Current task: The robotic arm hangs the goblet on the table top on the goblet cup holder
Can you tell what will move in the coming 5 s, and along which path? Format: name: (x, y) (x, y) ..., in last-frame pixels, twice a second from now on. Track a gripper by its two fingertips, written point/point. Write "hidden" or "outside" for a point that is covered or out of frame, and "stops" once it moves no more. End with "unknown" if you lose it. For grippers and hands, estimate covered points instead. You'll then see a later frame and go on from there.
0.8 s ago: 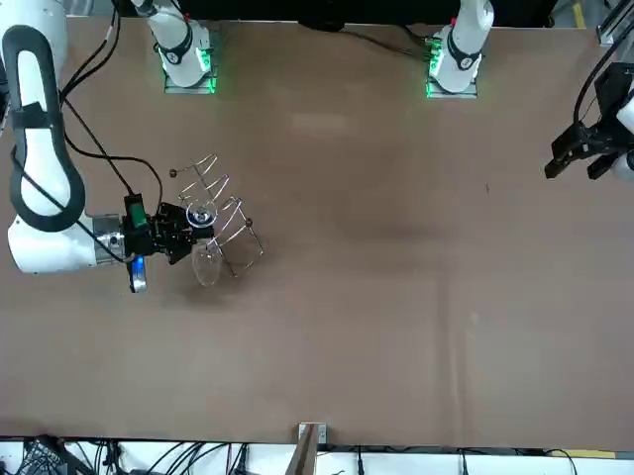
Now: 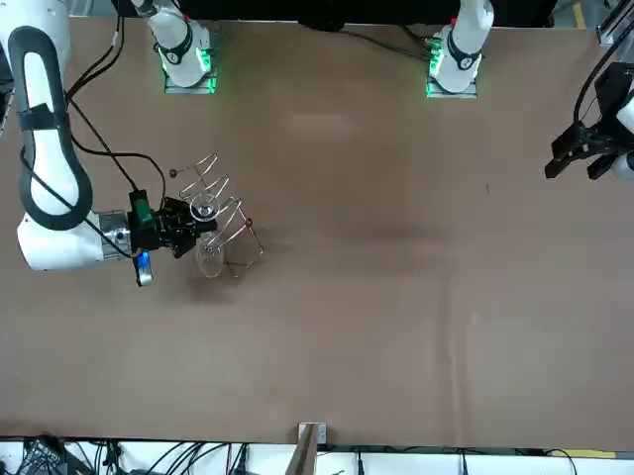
clear goblet: (207, 237) (212, 237) (217, 237) (221, 237) (224, 236) (225, 234) (226, 234) (224, 231) (222, 226) (221, 222) (219, 222)
wire goblet holder: (219, 215) (219, 215) (219, 215) (220, 216) (222, 219) (222, 219) (222, 218) (219, 214) (215, 209) (212, 205) (211, 203)
left gripper: (217, 228)/(215, 221) (222, 227)/(220, 220) (226, 227)/(224, 220) (230, 227)/(228, 220) (233, 226)/(231, 219) (235, 225)/(233, 218) (234, 225)/(232, 218) (229, 230)/(225, 215) (223, 235)/(216, 211) (217, 239)/(208, 209) (211, 237)/(202, 207)

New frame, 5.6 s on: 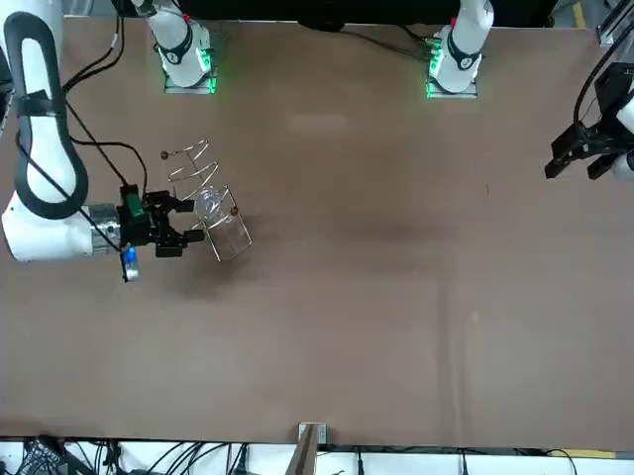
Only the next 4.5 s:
left gripper: (204, 236)/(195, 206) (202, 232)/(192, 202) (195, 229)/(184, 201) (172, 232)/(158, 207) (136, 241)/(129, 237) (113, 244)/(112, 239) (86, 244)/(88, 238) (50, 231)/(53, 225) (55, 211)/(59, 205) (62, 202)/(66, 195)

